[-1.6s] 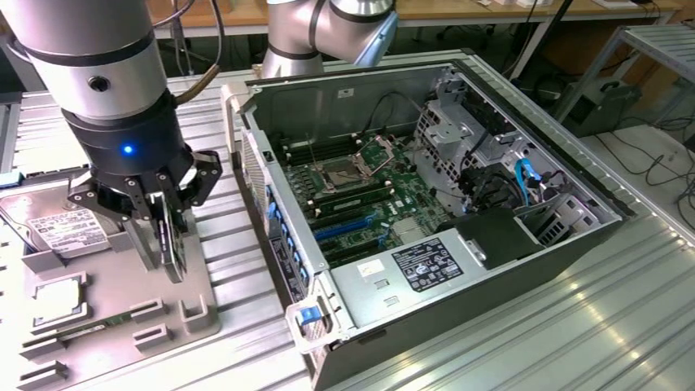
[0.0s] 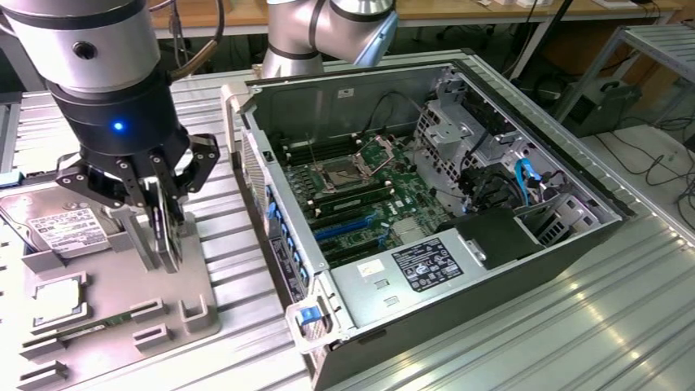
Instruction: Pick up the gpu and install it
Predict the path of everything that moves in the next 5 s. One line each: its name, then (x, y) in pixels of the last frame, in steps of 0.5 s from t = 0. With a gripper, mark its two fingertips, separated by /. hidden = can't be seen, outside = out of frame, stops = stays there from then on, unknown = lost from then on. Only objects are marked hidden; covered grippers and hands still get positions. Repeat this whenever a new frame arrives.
graphics card with black fan: (162, 222) (160, 216) (159, 211) (155, 201) (149, 183) (142, 165) (152, 163) (161, 160) (173, 157) (187, 154) (202, 150)
gripper: (177, 216)/(159, 220) (175, 212)/(157, 215) (172, 203)/(154, 207) (169, 193)/(149, 197) (164, 180)/(144, 184) (159, 163)/(137, 167) (158, 160)/(136, 164) (172, 158)/(151, 162) (188, 155)/(167, 159) (203, 152)/(183, 156) (214, 150)/(194, 154)

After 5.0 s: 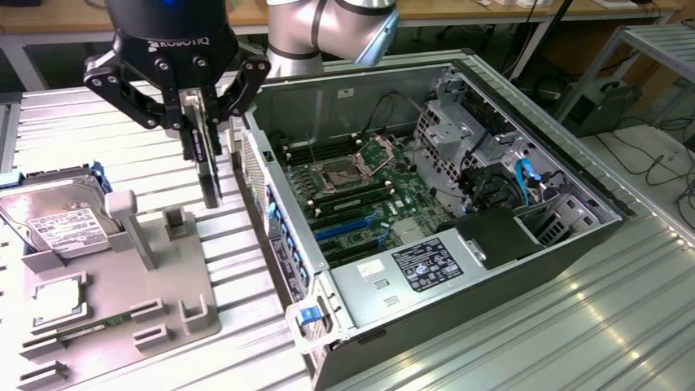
graphics card with black fan: (202, 150) (217, 146) (232, 143) (250, 138) (274, 134) (298, 129) (329, 123) (359, 117) (383, 113) (401, 110) (415, 108)
gripper: (214, 150)/(194, 154) (228, 147)/(209, 151) (241, 145)/(223, 149) (262, 141)/(245, 145) (283, 137)/(266, 141) (309, 133)/(293, 136) (342, 127)/(327, 130) (365, 123)/(351, 126) (382, 120)/(369, 123) (401, 117)/(388, 120) (418, 114)/(406, 117)

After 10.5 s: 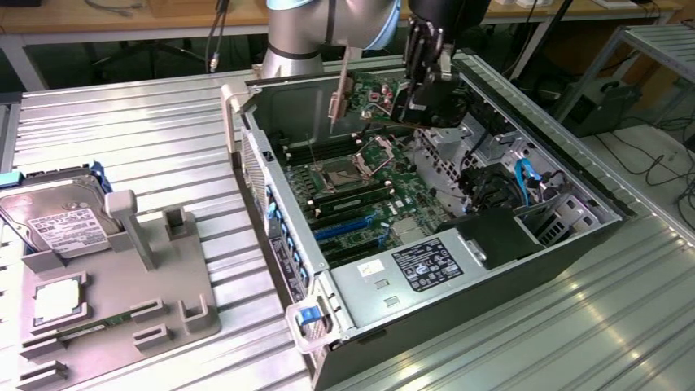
graphics card with black fan: (403, 103) (401, 105) (401, 108) (399, 112) (398, 117) (397, 122) (396, 126) (395, 131) (394, 135) (393, 140) (392, 144)
gripper: (407, 110)/(410, 120) (405, 111)/(410, 121) (404, 113)/(410, 123) (404, 116)/(411, 126) (402, 121)/(409, 130) (400, 125)/(407, 135) (398, 130)/(405, 140) (396, 135)/(404, 144) (394, 140)/(402, 149) (392, 145)/(400, 153) (391, 148)/(399, 157)

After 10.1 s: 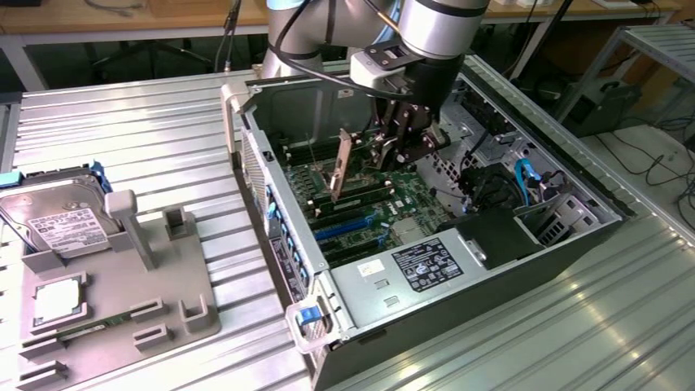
graphics card with black fan: (384, 156) (383, 158) (382, 159) (381, 160) (377, 167) (373, 174) (369, 181) (366, 187) (362, 190) (357, 195) (354, 199)
gripper: (387, 159)/(394, 167) (385, 161)/(393, 169) (385, 161)/(392, 170) (384, 162)/(392, 170) (381, 169)/(387, 178) (374, 176)/(379, 185) (375, 190)/(381, 200) (376, 191)/(381, 201) (371, 194)/(376, 203) (365, 198)/(370, 208) (363, 201)/(368, 210)

